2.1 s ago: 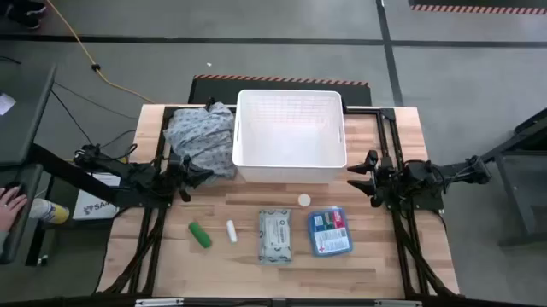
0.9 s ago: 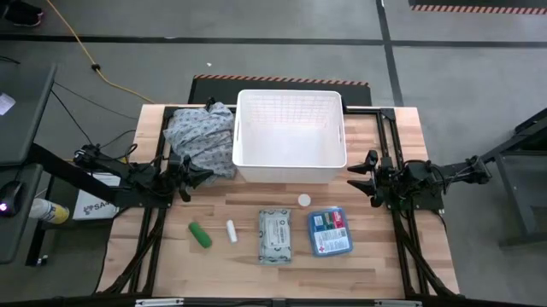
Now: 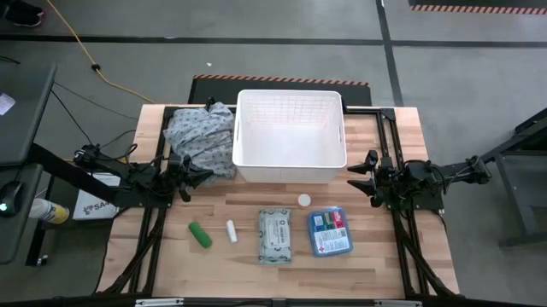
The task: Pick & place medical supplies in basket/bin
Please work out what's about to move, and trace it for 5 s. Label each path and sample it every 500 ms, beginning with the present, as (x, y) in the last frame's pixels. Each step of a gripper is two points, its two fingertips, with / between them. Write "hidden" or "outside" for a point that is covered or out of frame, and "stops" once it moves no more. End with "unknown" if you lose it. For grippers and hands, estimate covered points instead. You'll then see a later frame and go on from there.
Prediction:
robot's left gripper: (213, 173)/(213, 174) (209, 169)/(209, 170) (196, 165)/(196, 167) (195, 164)/(194, 166) (196, 162)/(195, 165) (189, 165)/(188, 168) (190, 165)/(188, 168) (189, 165)/(188, 168) (190, 171)/(189, 173) (186, 173)/(186, 175) (184, 174)/(184, 176)
robot's right gripper: (347, 181)/(346, 170) (347, 181)/(346, 170) (373, 178)/(365, 165) (407, 177)/(395, 162) (413, 181)/(402, 160) (413, 174)/(397, 152) (412, 174)/(399, 151) (411, 175)/(398, 152) (395, 165)/(384, 143) (357, 141)/(354, 121) (333, 187)/(332, 174)

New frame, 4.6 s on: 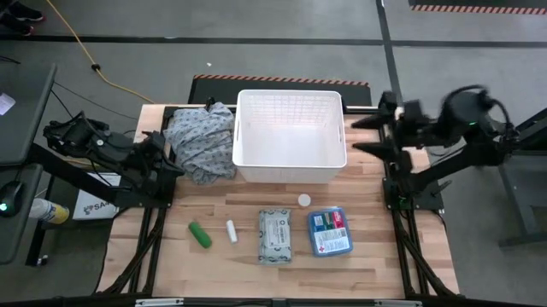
robot's left gripper: (185, 174)/(185, 175) (184, 174)/(184, 176) (183, 173)/(183, 175) (183, 173)/(183, 175) (183, 173)/(183, 175) (180, 173)/(181, 175) (178, 173)/(179, 175) (178, 173)/(179, 175) (178, 173)/(179, 175) (176, 173)/(177, 175) (173, 172)/(173, 174)
robot's right gripper: (349, 147)/(347, 129) (331, 195)/(331, 183) (334, 217)/(340, 208) (330, 217)/(339, 210) (317, 219)/(324, 214) (312, 227)/(318, 223) (312, 230)/(317, 226) (309, 217)/(315, 212) (302, 225)/(307, 215) (299, 226)/(308, 215) (293, 218)/(303, 210)

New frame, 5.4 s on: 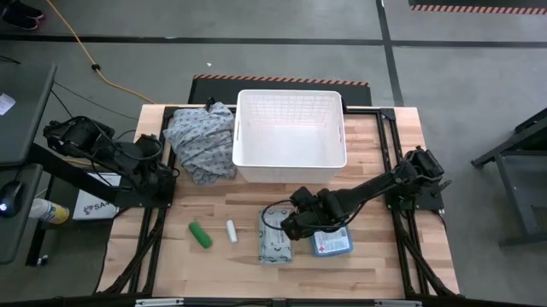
robot's right gripper: (293, 217)/(302, 209) (293, 221)/(302, 212) (293, 219)/(301, 210) (297, 213)/(307, 205) (297, 212)/(306, 204) (296, 210)/(305, 202) (295, 209)/(305, 201) (295, 211)/(305, 201) (292, 214)/(308, 199) (292, 214)/(307, 199) (297, 210)/(313, 196)

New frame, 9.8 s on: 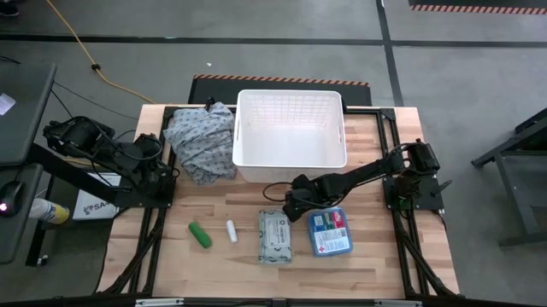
robot's right gripper: (296, 205)/(304, 199) (295, 206)/(304, 199) (295, 206)/(303, 200) (289, 206)/(297, 199) (273, 202)/(281, 194) (271, 181)/(278, 171) (292, 133)/(301, 125) (300, 118)/(309, 111) (288, 132)/(296, 125) (286, 131)/(293, 123) (284, 129)/(289, 121)

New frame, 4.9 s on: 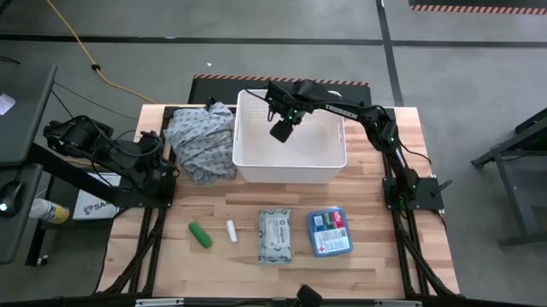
robot's right gripper: (284, 129)/(290, 121) (289, 139)/(295, 131) (285, 140)/(290, 133) (285, 140)/(290, 133) (286, 139)/(292, 130) (287, 141)/(294, 130) (291, 145)/(297, 134) (291, 147)/(297, 135) (283, 135)/(290, 123) (278, 136)/(284, 122) (271, 164)/(275, 148)

